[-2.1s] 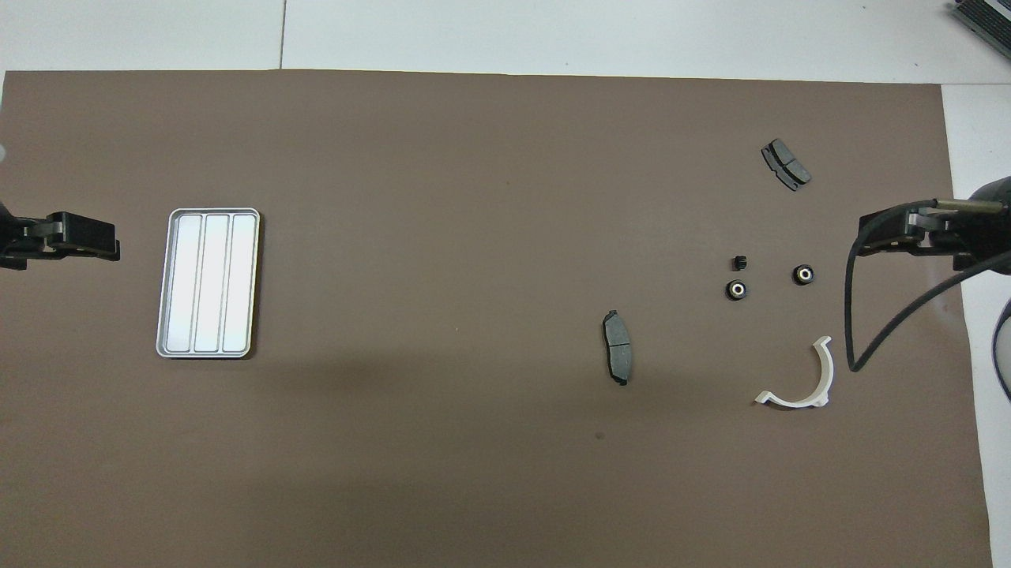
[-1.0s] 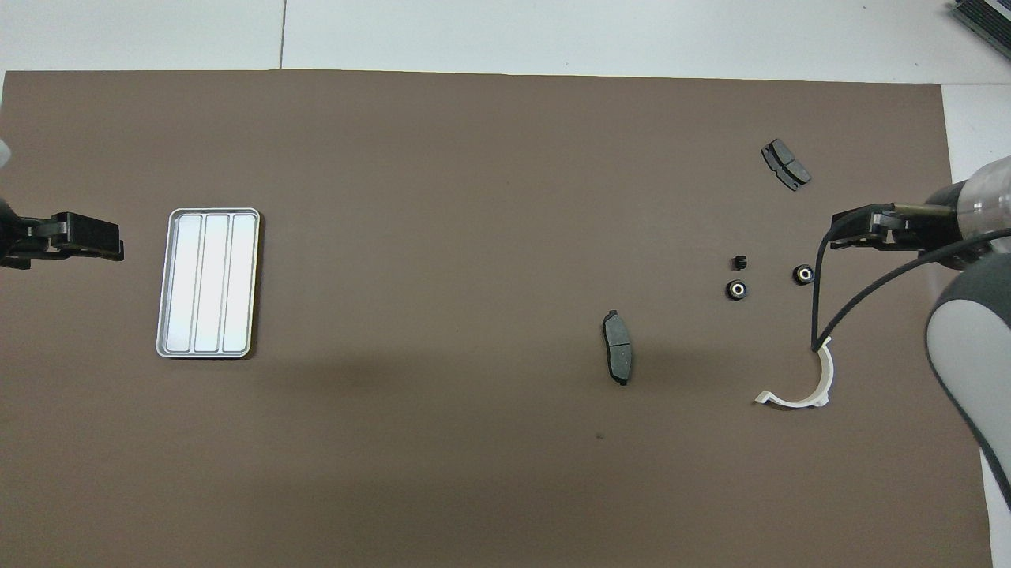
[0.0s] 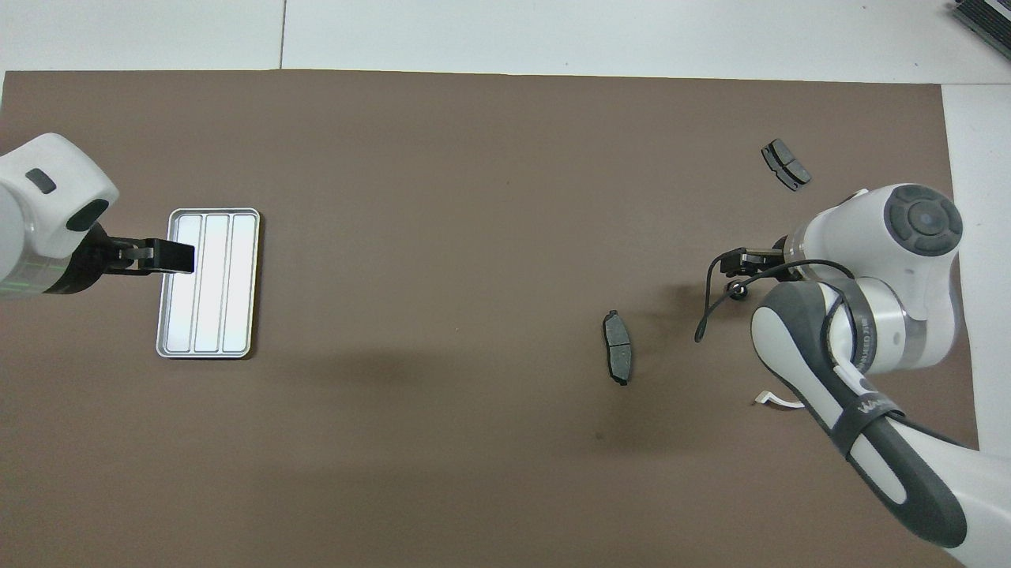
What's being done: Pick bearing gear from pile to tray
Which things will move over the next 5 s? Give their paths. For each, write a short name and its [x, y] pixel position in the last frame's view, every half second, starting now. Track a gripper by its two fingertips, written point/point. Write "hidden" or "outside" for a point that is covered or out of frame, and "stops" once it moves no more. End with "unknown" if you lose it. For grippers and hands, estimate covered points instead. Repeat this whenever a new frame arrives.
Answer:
black bearing gear with silver centre: [736, 290] [736, 290] [736, 290] hidden hidden hidden hidden [475, 336] hidden hidden hidden
robot's left gripper: [184, 261]/[102, 262] [250, 256]/[172, 259] [292, 258]/[220, 259] [295, 258]/[232, 260] [329, 240]/[273, 251] [395, 226]/[343, 242] [417, 216]/[367, 232] [441, 239]/[391, 253] [482, 288]/[437, 298] [494, 320]/[454, 327] [491, 326]/[459, 332]
robot's right gripper: [786, 277]/[730, 271] [759, 285]/[716, 280] [741, 283]/[722, 281] [692, 273]/[672, 270] [586, 303]/[566, 298] [516, 327]/[497, 321] [495, 335]/[463, 324] [539, 311]/[490, 295] [654, 296]/[604, 286] [785, 273]/[733, 270] [839, 268]/[790, 269]

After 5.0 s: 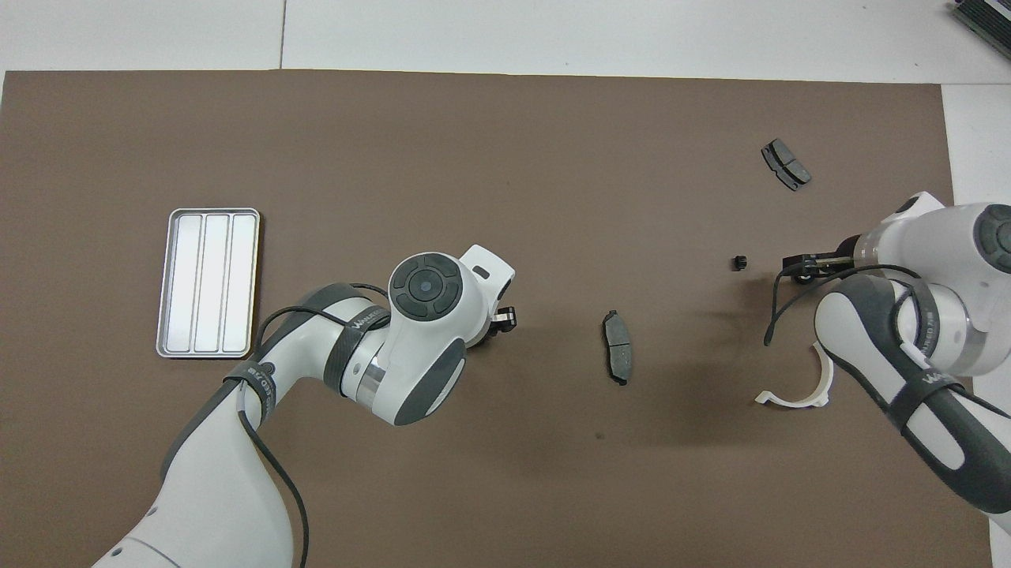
black bearing gear with silver centre: [802, 275] [802, 275] [802, 275] hidden hidden hidden hidden hidden [466, 325] [466, 325] hidden
robot's left gripper: [491, 326]/[459, 332] [491, 333]/[464, 337] [486, 336]/[466, 339] [482, 331]/[461, 335] [383, 252]/[363, 260] [231, 242]/[211, 248] [233, 257]/[204, 264] [256, 250]/[214, 258] [387, 262]/[347, 271] [472, 304]/[433, 309] [488, 318]/[455, 320]
robot's right gripper: [838, 268]/[788, 269] [816, 270]/[787, 271] [818, 270]/[798, 270] [770, 261]/[749, 260] [648, 274]/[627, 270] [540, 300]/[520, 294] [484, 318]/[464, 312] [490, 325]/[450, 316] [561, 280]/[509, 266] [657, 242]/[632, 237] [723, 241]/[702, 238]

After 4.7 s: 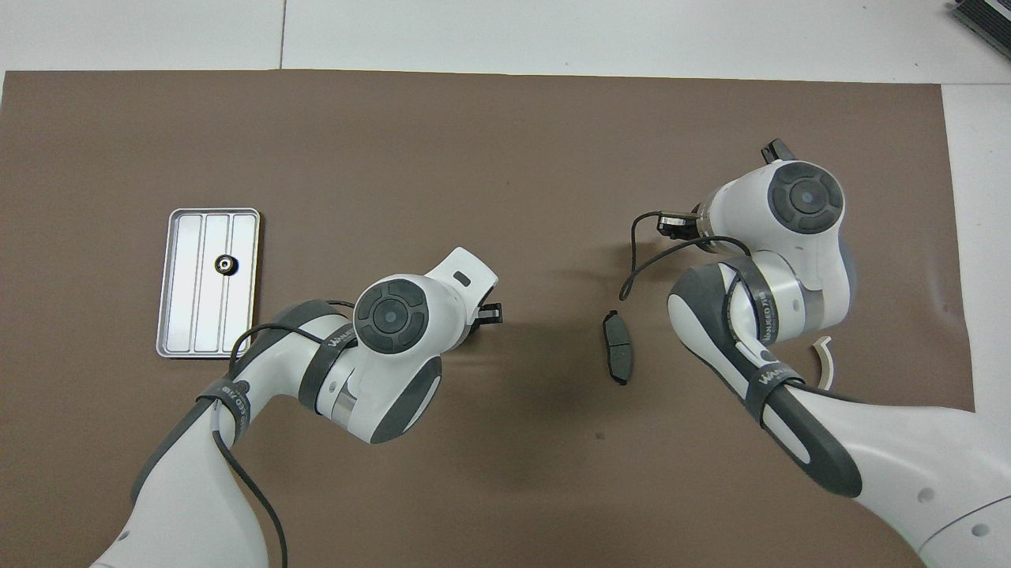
robot's left gripper: [484, 312]/[446, 316] [483, 318]/[452, 319] [478, 316]/[448, 316] [477, 317]/[451, 317] [453, 299]/[433, 301] [287, 246]/[266, 249] [207, 270]/[186, 270] [217, 278]/[161, 275] [323, 254]/[265, 261] [403, 236]/[349, 257] [457, 241]/[410, 260]
robot's right gripper: [699, 236]/[677, 232] [733, 251]/[712, 247] [756, 256]/[732, 253] [771, 264]/[746, 262] [767, 274]/[742, 272] [764, 273]/[750, 272] [693, 264]/[678, 261] [557, 300]/[543, 295] [487, 312]/[474, 306] [491, 307]/[454, 292] [587, 272]/[531, 251]

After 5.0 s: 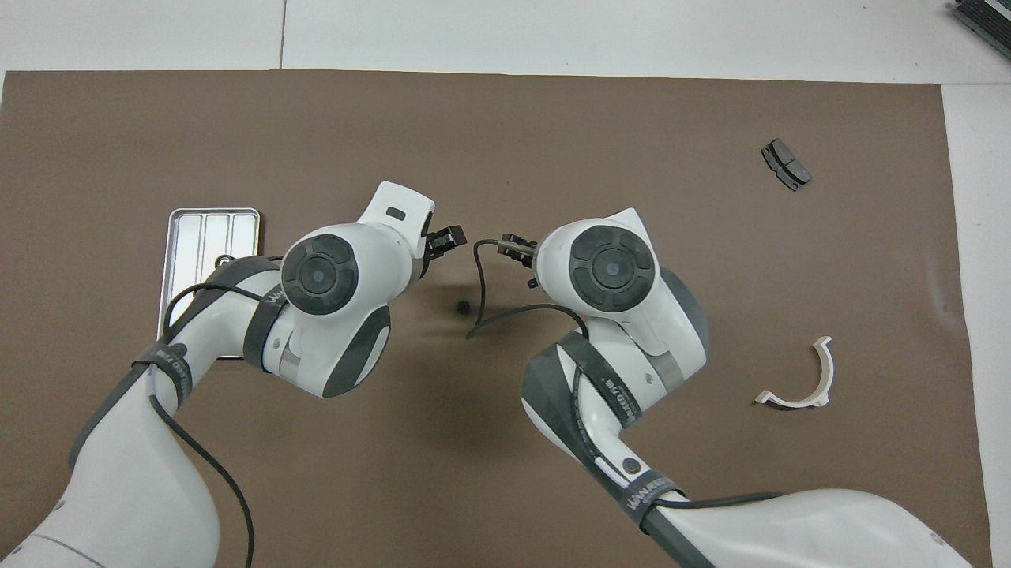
small black gear: [463, 306] hidden hidden hidden hidden hidden [234, 293] [236, 305] stops
robot's left gripper: [450, 238]/[403, 257] [493, 282]/[453, 293] [481, 296]/[451, 301] [472, 298]/[456, 301] [455, 292]/[441, 295] [309, 244]/[294, 247] [243, 284]/[228, 283] [241, 297]/[209, 293] [217, 282]/[152, 273] [177, 252]/[100, 244] [158, 244]/[75, 236]
robot's right gripper: [578, 273]/[523, 251] [722, 263]/[658, 248] [846, 262]/[772, 246] [910, 251]/[826, 240] [879, 263]/[797, 257] stops

